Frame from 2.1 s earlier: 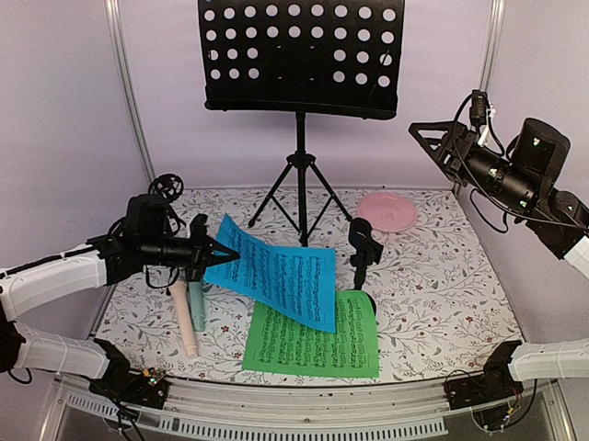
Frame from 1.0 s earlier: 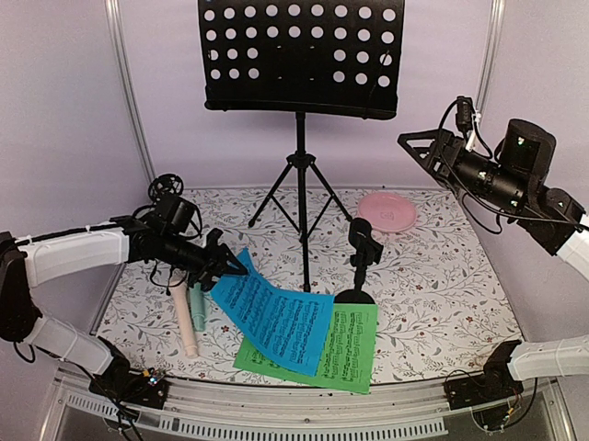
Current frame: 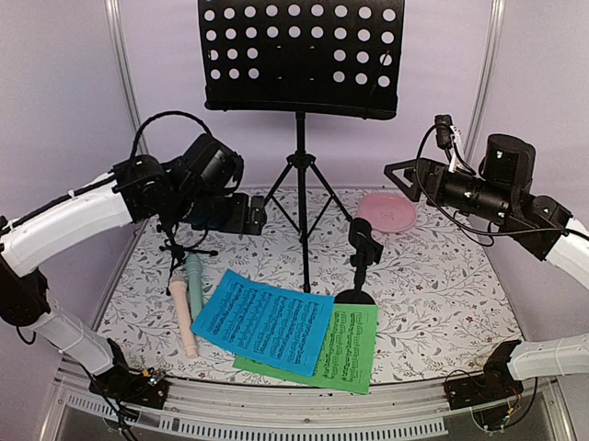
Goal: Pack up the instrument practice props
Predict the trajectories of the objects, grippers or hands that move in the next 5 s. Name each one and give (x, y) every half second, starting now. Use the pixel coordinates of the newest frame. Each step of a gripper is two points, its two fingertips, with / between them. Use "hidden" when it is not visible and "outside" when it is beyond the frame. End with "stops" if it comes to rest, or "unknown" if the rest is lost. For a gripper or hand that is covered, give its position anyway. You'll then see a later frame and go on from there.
black tripod music stand: (301, 106) (301, 106) (301, 106) (301, 106) (301, 106) (301, 106) (303, 104) (306, 106) (319, 107) (317, 107) (314, 106)
robot's left gripper: (223, 217)/(265, 220) (265, 213)/(296, 225) (260, 209)/(281, 222) (271, 221)/(290, 236) (294, 211)/(311, 221) (304, 208)/(317, 214) (309, 209)/(315, 211) (303, 211)/(309, 214) stops
robot's right gripper: (385, 170)/(404, 173) (363, 165)/(384, 168) (328, 151)/(350, 152) (311, 166)/(327, 159) (321, 184)/(337, 177) (319, 138)/(343, 132) (313, 140)/(336, 133) (318, 140)/(340, 130) (309, 166)/(325, 143) (297, 184)/(313, 157) (306, 174)/(323, 149)

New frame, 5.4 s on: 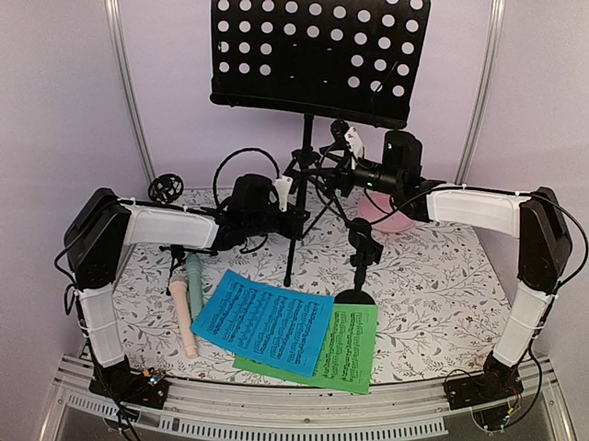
black tripod music stand: (312, 106) (312, 105) (311, 105) (312, 105) (313, 106) (313, 105) (313, 105) (312, 103) (312, 99) (314, 92) (317, 86)
robot's left gripper: (305, 213)/(308, 215) (307, 215)/(310, 217) (307, 216)/(311, 217) (308, 216)/(312, 218) (308, 217)/(312, 218) (308, 217)/(311, 218) (307, 216)/(311, 218) (306, 216)/(309, 218) (300, 213)/(304, 214) (290, 207)/(293, 209) (288, 184)/(291, 186)
robot's right gripper: (306, 172)/(323, 151) (293, 143)/(310, 127) (292, 133)/(302, 127) (295, 135)/(305, 130) (306, 130)/(316, 127) (308, 120)/(314, 118) (305, 115)/(310, 114) (304, 115)/(308, 113) (303, 110)/(307, 109) (304, 104)/(308, 103) (304, 90)/(309, 89)

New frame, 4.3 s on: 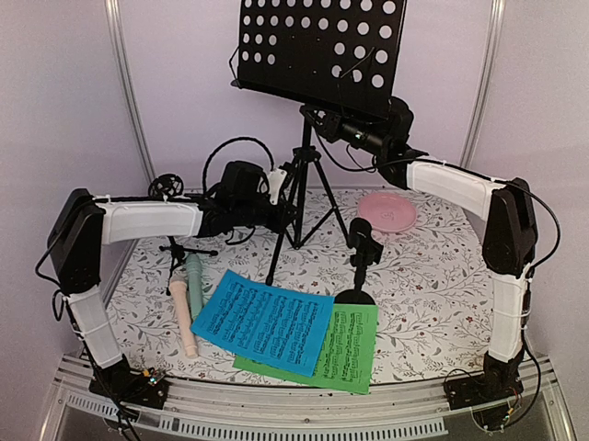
black tripod music stand: (312, 96) (316, 87) (319, 85) (330, 92) (337, 107) (332, 116) (329, 115) (329, 115) (329, 115) (331, 101) (339, 90)
robot's left gripper: (296, 211)/(299, 212) (287, 194)/(290, 196) (282, 181)/(286, 184) (279, 180)/(282, 183) (266, 119)/(276, 130) (244, 138)/(256, 156) (232, 245)/(241, 260) (247, 271)/(255, 279) (259, 275)/(262, 279) (260, 261)/(262, 263) (259, 229)/(261, 231)
robot's right gripper: (303, 107)/(308, 106) (304, 96)/(308, 96) (303, 89)/(307, 89) (307, 92)/(312, 92) (319, 135)/(325, 137) (315, 133)/(322, 135) (314, 133)/(320, 134) (314, 133)/(320, 135) (314, 133)/(320, 135) (315, 120)/(321, 123) (321, 97)/(327, 101)

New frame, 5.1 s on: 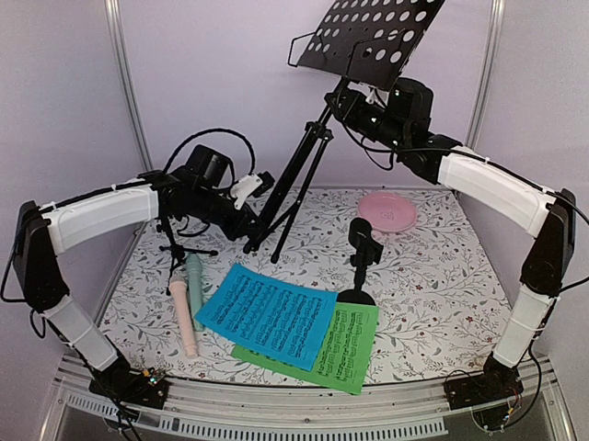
black tripod music stand: (341, 89) (354, 109) (366, 129) (373, 167) (370, 183) (364, 190) (363, 191) (363, 193) (359, 210) (357, 224) (370, 238)
robot's left gripper: (260, 224)/(262, 227) (265, 227)/(267, 229) (259, 224)/(260, 226) (266, 238)/(268, 240) (271, 221)/(283, 235) (276, 193)/(291, 216) (292, 226)/(308, 250) (298, 236)/(306, 249) (297, 238)/(304, 253) (295, 242)/(300, 257) (298, 246)/(302, 262)
robot's right gripper: (325, 98)/(331, 102) (335, 119)/(341, 123) (345, 135)/(350, 140) (359, 169)/(364, 175) (361, 183)/(365, 190) (353, 190)/(357, 196) (353, 191)/(357, 196) (354, 195)/(358, 201) (358, 202)/(366, 213) (375, 214)/(389, 231) (413, 204)/(423, 225)

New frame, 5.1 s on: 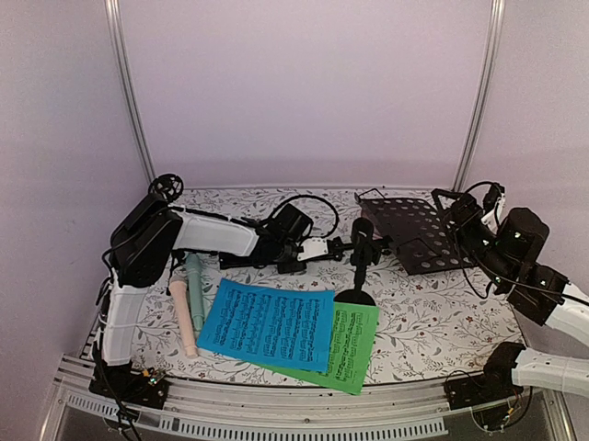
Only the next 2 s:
robot's left gripper: (299, 248)/(301, 264) (309, 238)/(313, 266) (309, 179)/(323, 213) (216, 154)/(245, 175) (155, 197)/(187, 207)
robot's right gripper: (432, 192)/(439, 214) (440, 200)/(449, 223) (435, 174)/(451, 198) (421, 150)/(449, 166) (413, 148)/(449, 162)

